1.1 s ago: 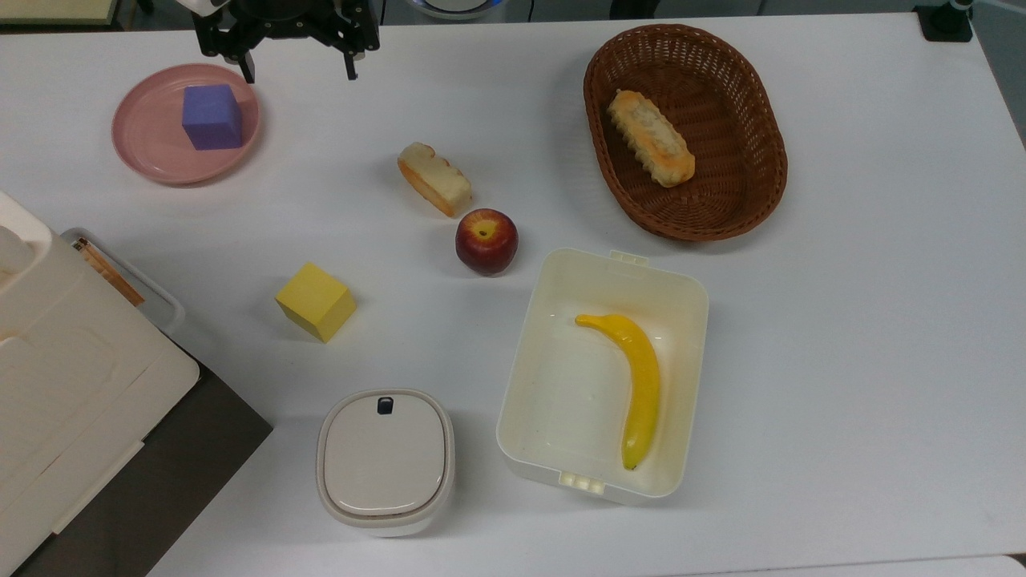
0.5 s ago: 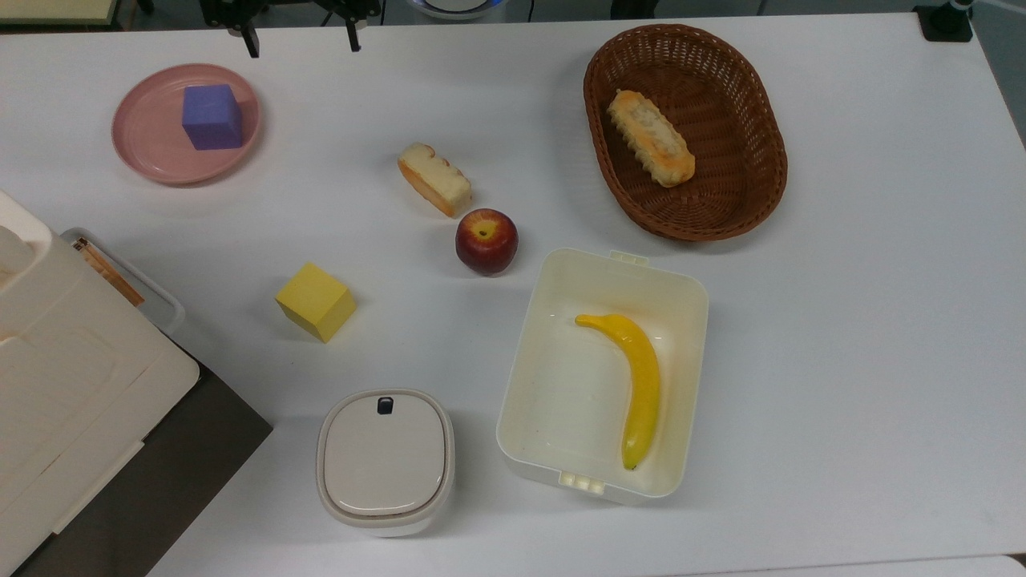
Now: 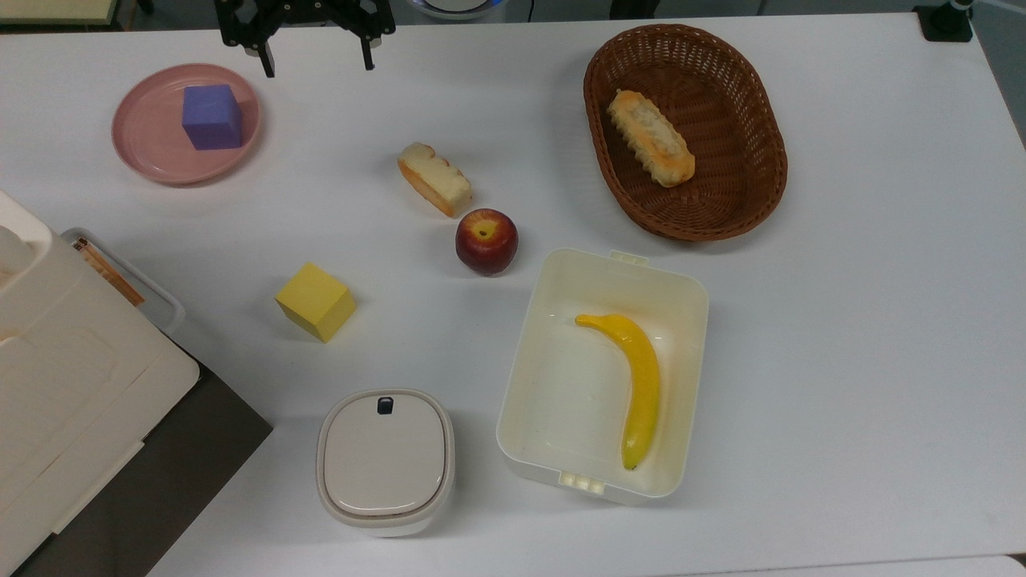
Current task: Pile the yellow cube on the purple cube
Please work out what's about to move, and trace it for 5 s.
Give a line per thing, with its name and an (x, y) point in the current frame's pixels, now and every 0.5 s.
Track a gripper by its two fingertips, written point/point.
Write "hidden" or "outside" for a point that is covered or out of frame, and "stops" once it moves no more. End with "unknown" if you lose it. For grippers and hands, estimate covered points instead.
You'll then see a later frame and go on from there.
yellow cube: (316, 301) (316, 301) (316, 301) (316, 301) (322, 300) (316, 264) (267, 168) (205, 93) (197, 64) (197, 83) (197, 92)
gripper: (274, 70)/(363, 64) (273, 111)/(361, 97) (243, 215)/(322, 192) (269, 293)/(337, 263) (296, 319)/(351, 289) (293, 283)/(334, 264) (227, 152)/(272, 136) (173, 98)/(217, 86) (179, 73)/(222, 62) (179, 96)/(218, 85) (171, 106)/(218, 94)

